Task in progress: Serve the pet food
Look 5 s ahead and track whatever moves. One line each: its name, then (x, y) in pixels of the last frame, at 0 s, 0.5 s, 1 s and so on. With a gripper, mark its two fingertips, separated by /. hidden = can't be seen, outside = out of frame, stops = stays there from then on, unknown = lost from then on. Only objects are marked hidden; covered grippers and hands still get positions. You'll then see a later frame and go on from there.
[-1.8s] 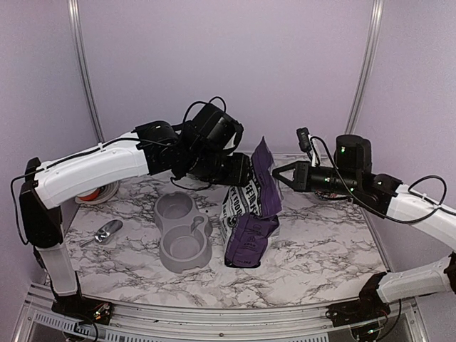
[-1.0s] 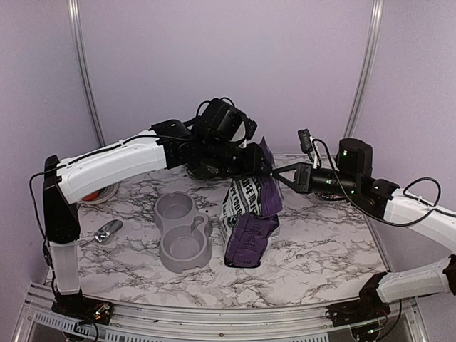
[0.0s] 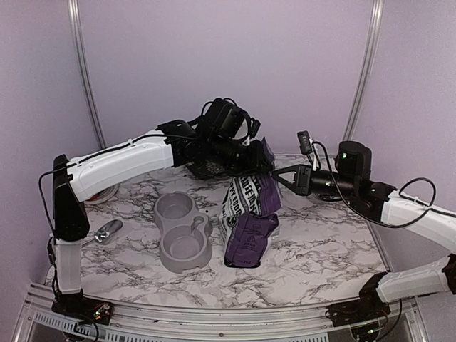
robot's left gripper: (267, 169)/(269, 169) (266, 170)/(266, 170) (239, 179)/(240, 179) (241, 177)/(241, 177) (222, 163)/(238, 167) (197, 147)/(219, 152) (236, 154)/(256, 160) (243, 156)/(258, 159) (250, 160)/(262, 162) (259, 161)/(259, 161) (242, 151)/(243, 152)
robot's right gripper: (272, 175)/(272, 175) (274, 175)/(274, 175) (280, 190)/(280, 190) (279, 187)/(279, 187) (275, 163)/(281, 163) (274, 148)/(285, 149) (266, 158)/(277, 158) (263, 158)/(267, 157) (263, 157)/(263, 157) (262, 157)/(262, 157) (277, 158)/(277, 158)

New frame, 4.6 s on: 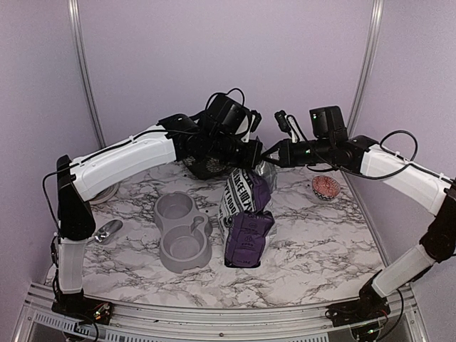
robot's left gripper: (258, 161)/(258, 161) (242, 152)/(242, 152) (230, 146)/(243, 148) (220, 135)/(237, 134) (232, 162)/(252, 160) (247, 173)/(267, 171) (253, 179)/(269, 178) (258, 177)/(258, 177) (236, 171)/(236, 171) (222, 165)/(235, 167) (207, 142)/(230, 146)
robot's right gripper: (263, 157)/(263, 157) (277, 158)/(277, 158) (277, 134)/(285, 134) (288, 129)/(301, 134) (275, 154)/(289, 160) (270, 176)/(279, 180) (271, 178)/(274, 180) (270, 175)/(270, 175) (268, 169)/(268, 169) (268, 161)/(279, 162) (268, 144)/(286, 145)

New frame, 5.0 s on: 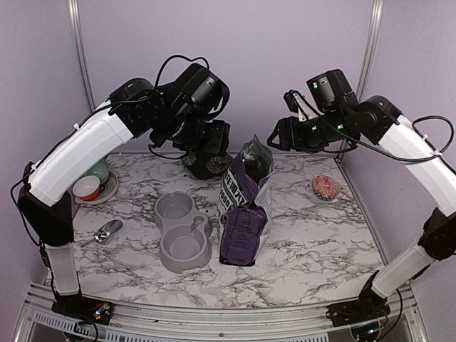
purple puppy food bag: (245, 203) (245, 203) (246, 203) (249, 201) (272, 199) (302, 206) (286, 205) (287, 204) (292, 203) (323, 204) (328, 206)
robot's left gripper: (204, 143)/(227, 146) (227, 156)/(249, 159) (234, 157)/(240, 158) (238, 158)/(239, 158) (270, 156)/(270, 156) (274, 165)/(275, 165) (259, 160)/(262, 160) (190, 125)/(217, 126) (144, 169)/(172, 173) (138, 184)/(166, 190) (122, 195)/(148, 199)
robot's right gripper: (269, 143)/(286, 144) (264, 162)/(276, 162) (268, 164)/(271, 164) (273, 162)/(273, 162) (301, 150)/(301, 150) (326, 155)/(326, 155) (311, 163)/(311, 163) (320, 162)/(320, 162) (325, 160)/(325, 160) (342, 152)/(342, 152) (336, 155)/(336, 155)

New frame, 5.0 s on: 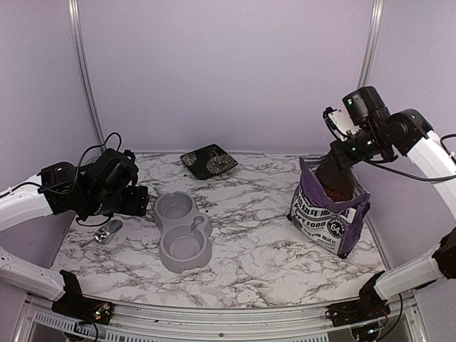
metal scoop: (105, 232) (105, 232) (105, 232) (105, 232) (105, 232) (105, 232) (105, 232) (105, 232) (103, 232) (115, 216) (122, 202)
robot's left gripper: (121, 196)/(148, 199) (115, 203)/(141, 205) (109, 213)/(134, 214) (109, 219)/(129, 221) (114, 220)/(130, 226) (115, 216)/(127, 224) (115, 220)/(130, 228) (109, 231)/(118, 237) (113, 232)/(114, 233) (125, 212)/(126, 213) (129, 196)/(130, 196)
robot's right gripper: (335, 155)/(335, 155) (335, 153)/(336, 153) (335, 137)/(349, 134) (342, 121)/(358, 120) (345, 120)/(360, 119) (343, 122)/(358, 121) (349, 123)/(364, 121) (350, 127)/(365, 125) (350, 128)/(364, 125) (345, 123)/(359, 121) (329, 124)/(340, 124)

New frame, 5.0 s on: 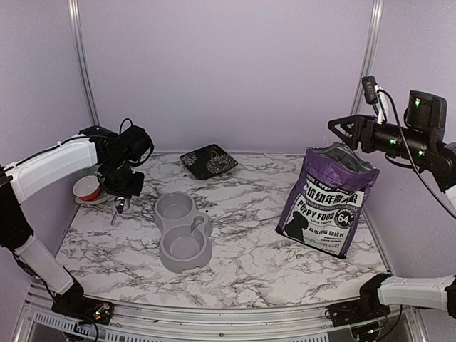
metal scoop: (122, 202) (152, 178) (190, 172) (222, 176) (234, 188) (240, 195) (244, 192) (244, 189) (248, 177) (254, 156) (271, 123)
robot's left gripper: (129, 196)/(130, 196) (152, 167)/(153, 167) (188, 160)/(188, 160) (218, 162)/(219, 162) (231, 178)/(232, 178) (241, 194)/(241, 195) (241, 189)/(242, 190) (242, 187)/(243, 188) (236, 181)/(243, 191) (208, 159)/(223, 179) (186, 141)/(207, 159)
robot's right gripper: (329, 124)/(340, 124) (315, 128)/(325, 128) (273, 150)/(283, 146) (244, 181)/(254, 171) (239, 193)/(248, 175) (239, 206)/(240, 188) (239, 213)/(240, 197) (239, 211)/(239, 198) (240, 201)/(240, 188) (244, 178)/(247, 166) (255, 131)/(262, 130)

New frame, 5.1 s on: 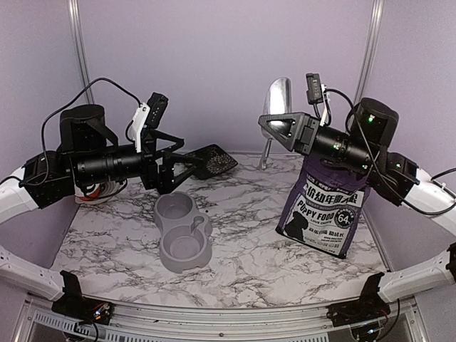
metal scoop: (275, 115) (275, 101) (278, 94) (281, 100) (283, 107) (283, 105) (267, 108) (264, 114) (253, 118) (236, 127) (220, 145)
robot's left gripper: (183, 143)/(203, 163) (196, 138)/(211, 148) (215, 130)/(214, 116) (226, 130)/(220, 108) (225, 127)/(215, 105) (230, 142)/(222, 120) (228, 136)/(222, 122) (222, 129)/(219, 124) (211, 129)/(209, 125) (188, 130)/(187, 127) (180, 144)/(181, 144)
robot's right gripper: (260, 120)/(266, 122) (260, 100)/(262, 105) (263, 94)/(258, 90) (273, 108)/(264, 88) (268, 124)/(255, 97) (273, 122)/(257, 93) (250, 127)/(238, 100) (251, 129)/(239, 102) (256, 134)/(246, 100) (255, 122)/(264, 115) (264, 142)/(277, 148)

